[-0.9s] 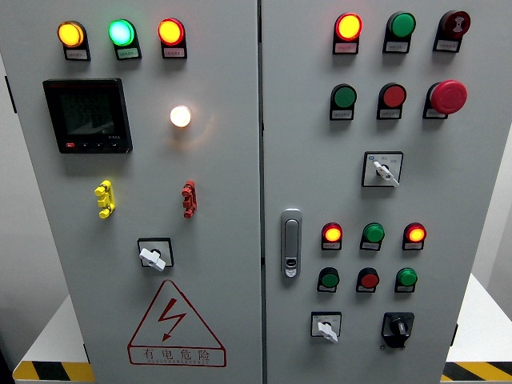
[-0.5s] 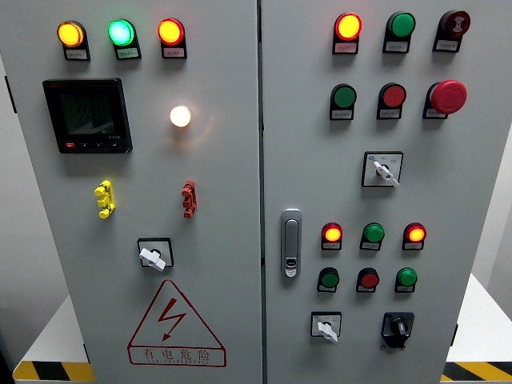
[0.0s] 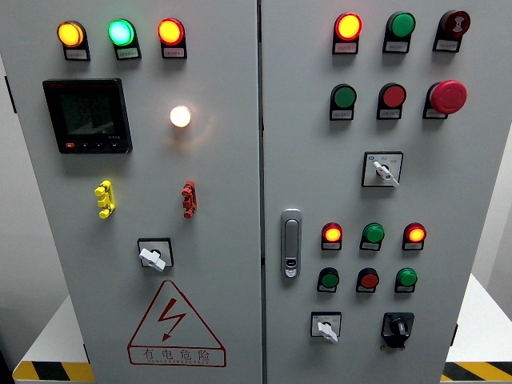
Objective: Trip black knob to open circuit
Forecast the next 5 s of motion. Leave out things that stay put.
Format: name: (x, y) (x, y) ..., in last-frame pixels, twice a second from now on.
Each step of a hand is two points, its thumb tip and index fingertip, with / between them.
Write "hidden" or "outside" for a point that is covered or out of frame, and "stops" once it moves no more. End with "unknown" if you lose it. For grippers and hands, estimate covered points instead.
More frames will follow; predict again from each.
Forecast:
right robot hand: outside outside outside outside outside outside (441, 382)/(446, 363) (435, 381)/(439, 348) (429, 382)/(432, 351) (417, 374)/(419, 344) (406, 369)/(409, 340)

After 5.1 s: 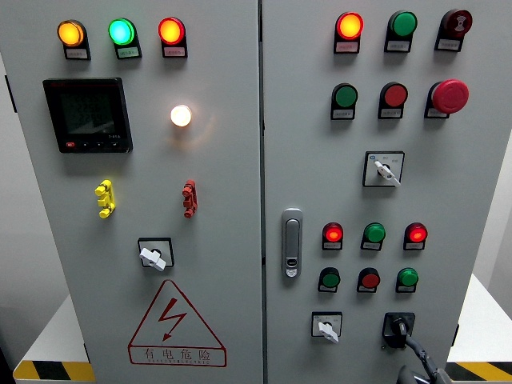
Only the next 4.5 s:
right robot hand: (404, 368)/(406, 339) (399, 369)/(405, 341) (394, 370)/(400, 343) (390, 369)/(397, 344) (391, 369)/(398, 343) (399, 370)/(403, 343) (403, 374)/(406, 347) (407, 382)/(410, 360) (417, 382)/(420, 376) (429, 382)/(432, 379)

